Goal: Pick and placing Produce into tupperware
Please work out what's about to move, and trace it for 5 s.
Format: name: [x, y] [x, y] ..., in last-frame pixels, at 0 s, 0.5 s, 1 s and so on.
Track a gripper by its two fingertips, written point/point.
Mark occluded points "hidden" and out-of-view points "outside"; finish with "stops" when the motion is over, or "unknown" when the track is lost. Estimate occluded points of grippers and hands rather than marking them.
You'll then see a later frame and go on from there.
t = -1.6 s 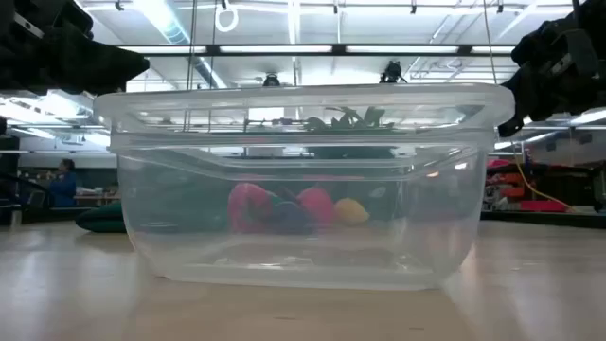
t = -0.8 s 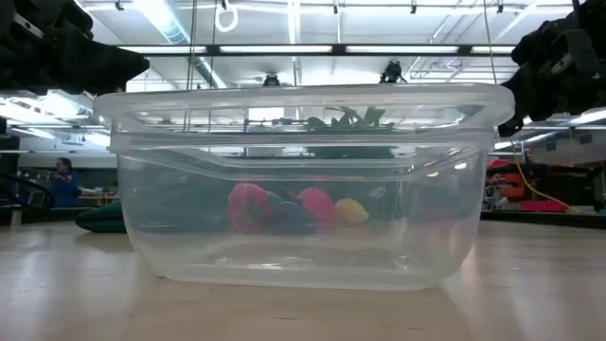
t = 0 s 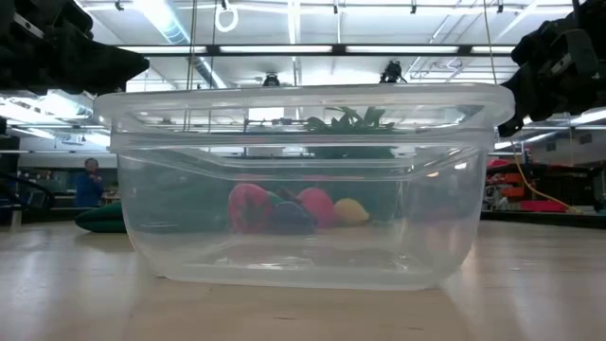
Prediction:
robot's left gripper: [148, 65]/[145, 61] [149, 65]/[145, 61] [149, 65]/[145, 61] [149, 65]/[145, 61] [148, 65]/[145, 61] [150, 44]/[146, 40] [164, 27]/[160, 22] [222, 42]/[221, 39] [263, 16]/[261, 14] [269, 33]/[268, 31] [273, 90]/[279, 78]
robot's right gripper: [462, 105]/[462, 105] [462, 105]/[462, 105] [462, 105]/[462, 105] [462, 105]/[462, 105] [461, 101]/[461, 101] [463, 46]/[463, 47] [430, 21]/[428, 25] [418, 36]/[416, 39] [425, 51]/[423, 54] [430, 59]/[428, 62] [426, 67]/[424, 70]

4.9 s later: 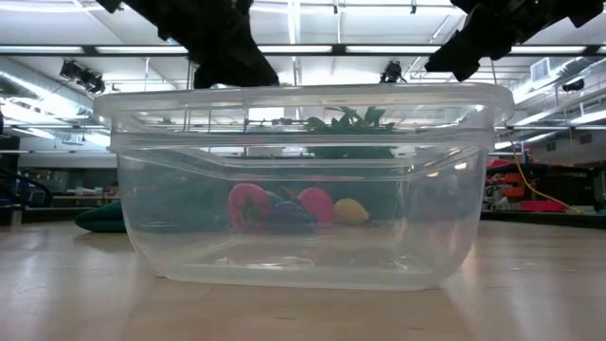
robot's left gripper: [273, 87]/[278, 79] [264, 96]/[272, 78] [260, 124]/[269, 114] [255, 138]/[265, 129] [242, 149]/[265, 134] [220, 181]/[242, 180] [230, 190]/[250, 188] [243, 190]/[259, 187] [244, 201]/[257, 203] [246, 215]/[259, 220] [247, 217]/[259, 223]
robot's right gripper: [428, 63]/[426, 66] [422, 77]/[419, 80] [423, 74]/[418, 80] [428, 77]/[420, 86] [430, 77]/[420, 88] [430, 78]/[421, 88] [429, 76]/[421, 88] stops

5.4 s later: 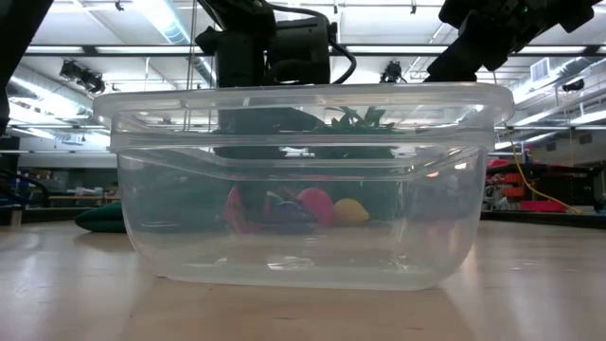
red toy tomato: [251, 207] [246, 207] [239, 199] [256, 161] [263, 123] [270, 96] [277, 67] [294, 92] [308, 134] [308, 174] [315, 199]
robot's left gripper: [248, 218]/[258, 222] [249, 218]/[256, 222] [243, 211]/[249, 214] [263, 172]/[269, 169] [272, 137]/[277, 129] [271, 125]/[277, 111] [288, 104]/[296, 76] [310, 123]/[324, 95] [319, 177]/[341, 155] [317, 212]/[341, 200] [316, 220]/[342, 212]
robot's right gripper: [427, 73]/[419, 86] [427, 73]/[419, 86] [427, 73]/[419, 86] [427, 73]/[419, 86] [438, 64]/[427, 80] outside/[472, 9] outside outside outside outside outside

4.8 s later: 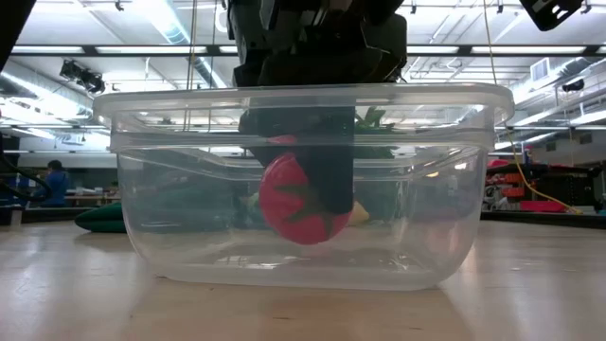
red toy tomato: [306, 197] [328, 201] [351, 205] [348, 206] [339, 206] [343, 206] [356, 207] [370, 207] [375, 207] stops
robot's left gripper: [316, 220]/[340, 213] [318, 218]/[348, 212] [313, 191]/[339, 179] [292, 138]/[311, 122] [277, 118]/[290, 119] [272, 133]/[286, 137] [261, 173]/[277, 177] [272, 177]/[294, 177] [271, 179]/[306, 179] [265, 196]/[302, 202] [262, 201]/[301, 209]
robot's right gripper: outside outside outside outside outside outside/[499, 5] [483, 40]/[480, 50] [482, 54]/[477, 65] stops

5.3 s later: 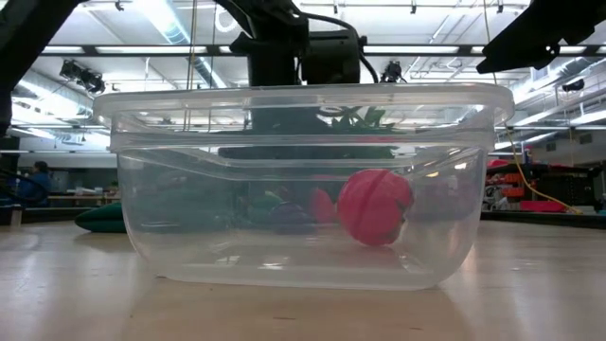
green toy bell pepper: [275, 212] [275, 212] [276, 211] [282, 200] [297, 161] [303, 104] [292, 74] [291, 65] [289, 115] [299, 168] [313, 209]
robot's left gripper: [261, 211]/[301, 220] [262, 213]/[301, 223] [262, 213]/[301, 224] [268, 214]/[294, 222] [289, 165]/[312, 166] [302, 111]/[327, 99] [288, 93]/[315, 71] [285, 78]/[314, 50] [276, 147]/[309, 128] [291, 172]/[331, 152] [296, 169]/[338, 152]
robot's right gripper: [484, 54]/[478, 66] [483, 54]/[478, 66] [483, 54]/[477, 66] [482, 54]/[477, 66] [483, 56]/[478, 67] [489, 57]/[482, 70] [524, 2]/[499, 33] outside/[496, 23] outside/[492, 17] stops

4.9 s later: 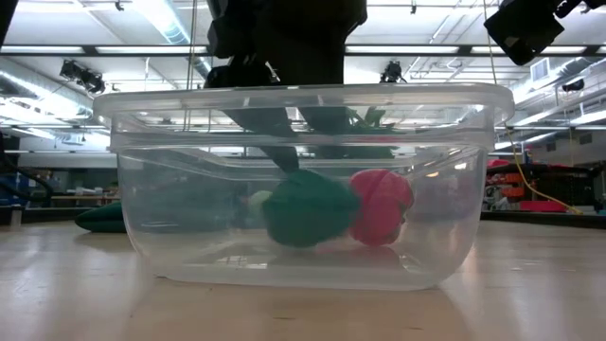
green toy bell pepper: [310, 208] [325, 212] stops
robot's left gripper: [295, 170]/[336, 152] [295, 170]/[333, 156] [258, 125]/[278, 128] [259, 139]/[280, 144] [261, 158]/[275, 164] [256, 171]/[270, 179] [256, 169]/[272, 180] [264, 171]/[278, 180] [262, 174]/[268, 183] [262, 180]/[267, 187] [267, 191]/[273, 196]
robot's right gripper: outside/[490, 17] outside/[490, 17] outside/[471, 25] [475, 8]/[456, 30] [472, 19]/[453, 36] [458, 57]/[442, 65] [443, 68]/[430, 72] [430, 75]/[423, 75] stops

